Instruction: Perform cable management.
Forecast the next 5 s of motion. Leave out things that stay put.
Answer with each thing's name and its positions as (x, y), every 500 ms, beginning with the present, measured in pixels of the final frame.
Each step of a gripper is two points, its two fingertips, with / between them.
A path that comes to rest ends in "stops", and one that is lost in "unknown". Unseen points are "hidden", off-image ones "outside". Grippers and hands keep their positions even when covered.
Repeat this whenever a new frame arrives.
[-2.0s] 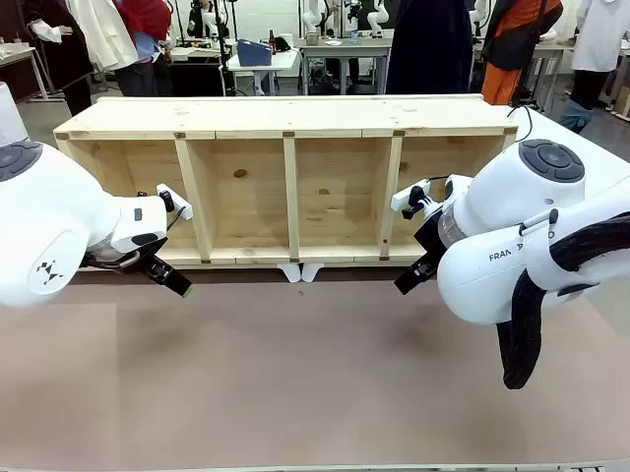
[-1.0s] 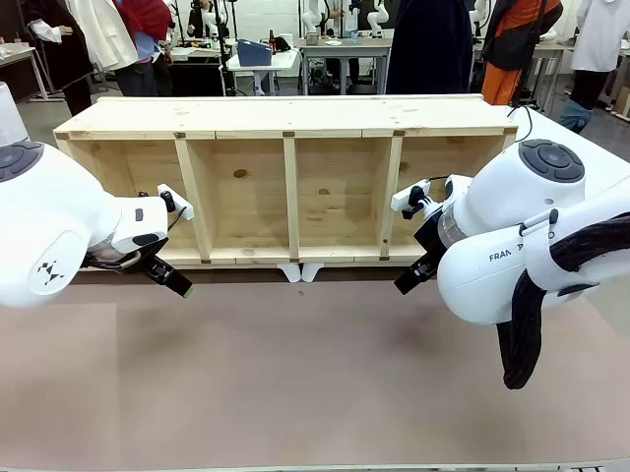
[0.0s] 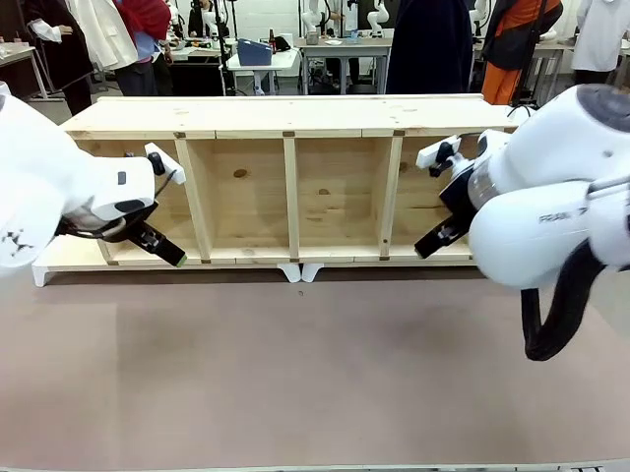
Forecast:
robot's left gripper: (183, 261)/(149, 237) (151, 214)/(112, 188) (53, 200)/(5, 175) outside (5, 215)/outside stops
robot's right gripper: (456, 230)/(420, 252) (508, 185)/(468, 210) (577, 182)/(534, 208) (604, 201)/(562, 229) stops

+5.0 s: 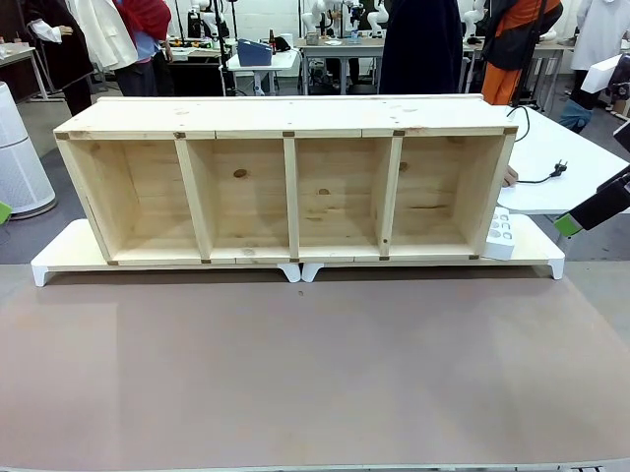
black power cable with plug: (534, 179) (534, 179) (534, 179) (534, 179) (534, 179) (534, 179) (534, 179) (514, 160) hidden hidden hidden

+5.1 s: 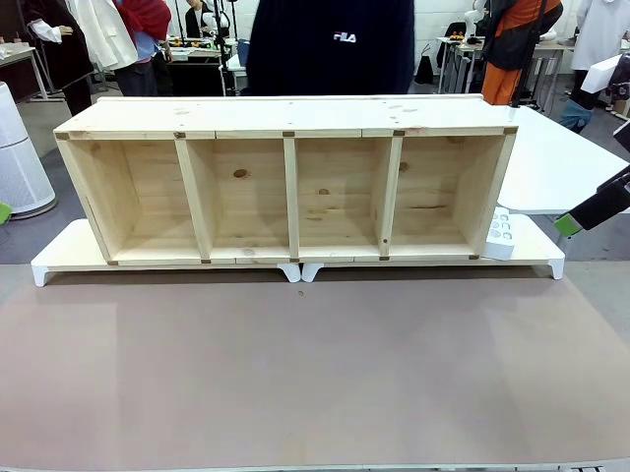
black power cable with plug: hidden hidden hidden (193, 276) (191, 279) (186, 288) (179, 298) (171, 307) (166, 311) (159, 313) (157, 313)

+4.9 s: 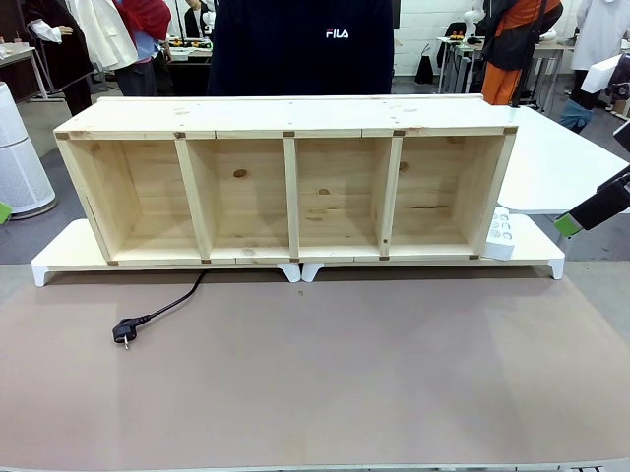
robot's right gripper: (603, 201)/(561, 228) (603, 201)/(561, 228) (590, 196)/(548, 224) (488, 171)/(441, 199) (354, 178)/(304, 205) (268, 191)/(220, 219) (241, 221)/(195, 249) (229, 228)/(183, 257) (229, 228)/(183, 257) (229, 228)/(183, 257) (200, 233)/(152, 259)

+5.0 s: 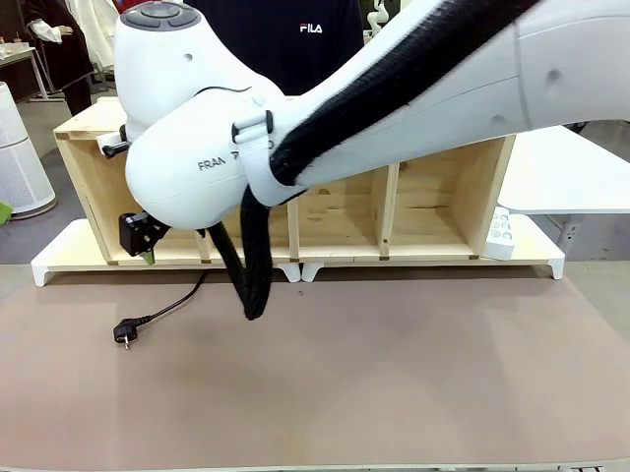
robot's right gripper: (200, 233)/(152, 259) (170, 255)/(115, 273) (145, 277)/(86, 290) (151, 297)/(94, 298) (161, 294)/(110, 292) (165, 303)/(117, 301) (166, 318)/(118, 316) (160, 322)/(112, 318) stops

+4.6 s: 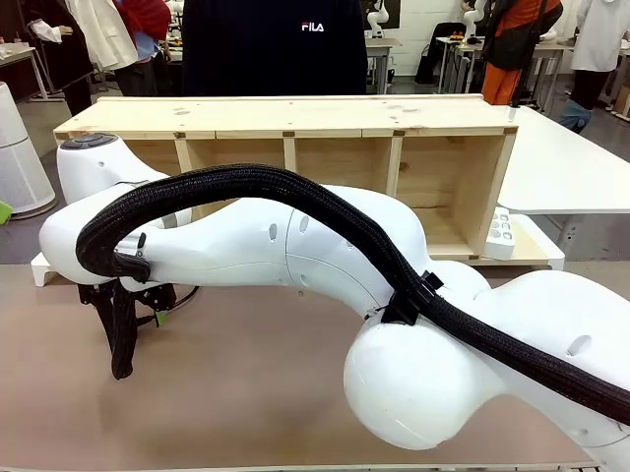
black power cable with plug: (157, 313) (157, 313) (158, 313) (161, 315) (165, 316) (165, 316) (166, 316) (168, 318) stops
robot's right gripper: (159, 323)/(111, 319) (160, 326)/(112, 322) (160, 332)/(115, 329) (152, 333)/(128, 332) (143, 332)/(137, 331) (146, 331)/(134, 331) (150, 334)/(134, 333) (146, 338)/(138, 338) (146, 341)/(142, 341) (153, 342)/(132, 343) (154, 342)/(133, 343)

